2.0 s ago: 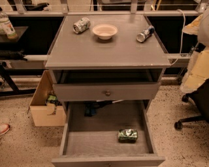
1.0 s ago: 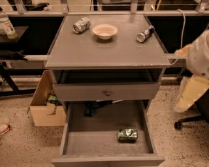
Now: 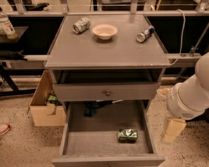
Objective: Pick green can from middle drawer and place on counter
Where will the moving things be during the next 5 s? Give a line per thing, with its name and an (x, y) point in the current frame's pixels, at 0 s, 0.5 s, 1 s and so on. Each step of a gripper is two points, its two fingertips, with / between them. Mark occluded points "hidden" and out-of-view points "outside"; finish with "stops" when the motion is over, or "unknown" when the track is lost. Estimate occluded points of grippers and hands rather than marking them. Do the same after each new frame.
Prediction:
green can: (128, 135) (128, 135) (128, 135) (128, 135) (128, 135) (128, 135) (128, 135) (127, 135) (126, 136) (128, 128) (132, 120)
robot gripper: (165, 142)/(157, 91) (155, 145)/(147, 100) (144, 148)/(138, 108) (137, 150)/(132, 114) (134, 152)/(129, 119) (131, 153)/(128, 122) (131, 152)/(129, 123) (129, 146)/(128, 127) (128, 143)/(128, 130) (131, 135)/(131, 122) (134, 128)/(134, 114)

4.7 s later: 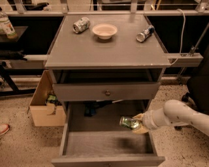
green can: (130, 123) (133, 118) (132, 108) (131, 96) (131, 86) (132, 75) (132, 58) (132, 48) stops
robot gripper: (133, 131)/(133, 118) (135, 126)/(135, 112) (135, 116)/(134, 101) (135, 104)/(132, 89) (135, 95)/(132, 79) (136, 85)/(133, 68) (136, 68)/(134, 51) (136, 57)/(136, 41) (135, 57)/(136, 42) (134, 56)/(136, 42) (133, 55)/(136, 42)

